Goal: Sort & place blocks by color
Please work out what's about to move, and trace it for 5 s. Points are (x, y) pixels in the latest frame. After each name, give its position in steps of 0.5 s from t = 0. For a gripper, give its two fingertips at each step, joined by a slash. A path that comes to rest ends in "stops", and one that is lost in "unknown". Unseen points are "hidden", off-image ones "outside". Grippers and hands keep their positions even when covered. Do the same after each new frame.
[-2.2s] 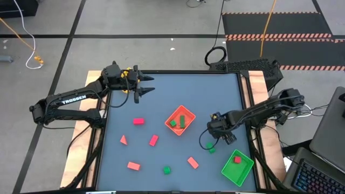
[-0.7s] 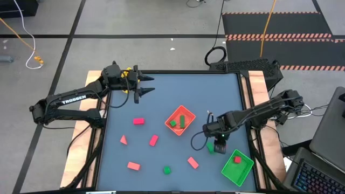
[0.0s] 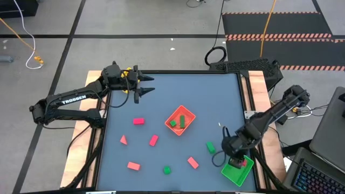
robot's left gripper: (154, 80)/(155, 89) (154, 80)/(155, 89) (154, 80)/(155, 89) (154, 80)/(155, 89) (154, 80)/(155, 88) (153, 88)/(154, 95) (141, 104)/(144, 110) (135, 113)/(138, 120) (135, 117)/(136, 125) (135, 117)/(136, 125) (135, 120)/(135, 125)
robot's right gripper: (237, 163)/(238, 159) (233, 161)/(236, 157) (234, 163)/(237, 157) (225, 161)/(227, 155) (213, 147)/(216, 142) (201, 141)/(203, 136) (197, 124)/(200, 118) stops

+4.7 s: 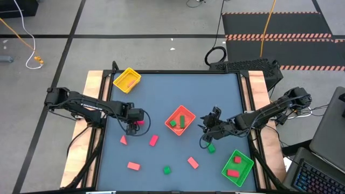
pink rectangular block: (139, 121) (145, 120) (153, 119) (170, 119) (181, 120) (184, 120) (184, 122) (190, 125) (210, 137) (229, 157) (232, 160)
robot's left gripper: (135, 117)/(136, 125) (135, 121)/(135, 125) (151, 118)/(151, 122) (169, 117)/(169, 121) (181, 118)/(180, 124) (184, 120)/(183, 125) (184, 121)/(183, 126) (183, 115)/(182, 129) (180, 97)/(182, 111) (178, 88)/(181, 101) (178, 90)/(180, 102)
robot's right gripper: (197, 124)/(200, 118) (197, 124)/(200, 118) (193, 125)/(195, 118) (183, 125)/(186, 114) (181, 127)/(183, 114) (181, 126)/(183, 114) (182, 123)/(183, 118) (187, 123)/(188, 118) (208, 143)/(207, 138) (230, 161)/(231, 158) (236, 162)/(238, 159)

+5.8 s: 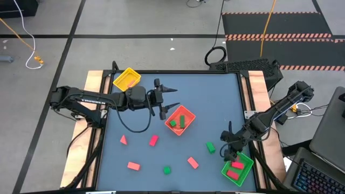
green rectangular block: (211, 147) (211, 147) hidden hidden hidden (198, 126) (189, 115) (186, 114) (185, 117) stops
robot's left gripper: (178, 91)/(180, 103) (178, 91)/(180, 103) (178, 91)/(180, 103) (178, 91)/(180, 103) (178, 91)/(180, 103) (178, 91)/(180, 103) (178, 91)/(180, 103) (177, 90)/(179, 102) (177, 90)/(179, 102) (170, 89)/(174, 100) (151, 98)/(157, 106)
robot's right gripper: (224, 161)/(227, 155) (212, 157)/(217, 153) (207, 152)/(213, 148) (209, 149)/(213, 146) (209, 147)/(212, 145) (200, 132)/(201, 130) (187, 117)/(188, 114) (185, 115)/(186, 113) (184, 116)/(186, 111) (179, 111)/(181, 104) (179, 105)/(182, 98)

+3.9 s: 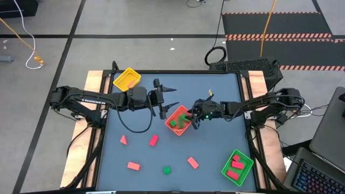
robot's left gripper: (177, 90)/(179, 102) (173, 90)/(176, 102) (156, 94)/(161, 103) (134, 114)/(141, 120) (123, 124)/(132, 129) (121, 137)/(129, 141) (120, 139)/(128, 143) (121, 139)/(129, 143) (124, 140)/(127, 142) (131, 118)/(133, 119) (126, 75)/(128, 77)
robot's right gripper: (184, 116)/(186, 111) (179, 113)/(181, 106) (179, 105)/(182, 97) (183, 102)/(185, 94) (192, 98)/(195, 89) (195, 94)/(199, 85) stops

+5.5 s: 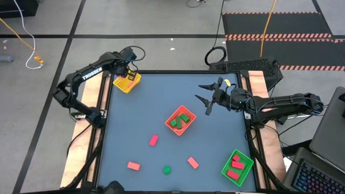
salmon triangular block: (122, 77) (127, 79) hidden hidden (129, 79) stops
robot's left gripper: (120, 72)/(122, 73) (123, 75)/(128, 77) (133, 81)/(139, 85) (139, 114)/(143, 121) (135, 141)/(136, 148) (137, 159)/(137, 166) (137, 161)/(137, 169) (133, 158)/(132, 171) (133, 158)/(131, 168) (132, 157)/(130, 166) (136, 157)/(132, 165)

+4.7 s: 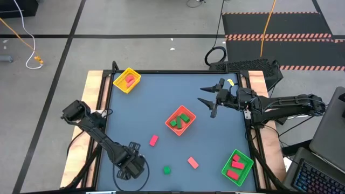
robot's left gripper: (134, 158)/(131, 166) (136, 157)/(132, 165) (137, 159)/(135, 163) (140, 143)/(139, 147) (139, 104)/(140, 108) (125, 80)/(128, 83) (120, 76)/(123, 79) (116, 77)/(124, 84) (125, 79)/(133, 86) (148, 101)/(151, 108) (167, 119)/(168, 129)

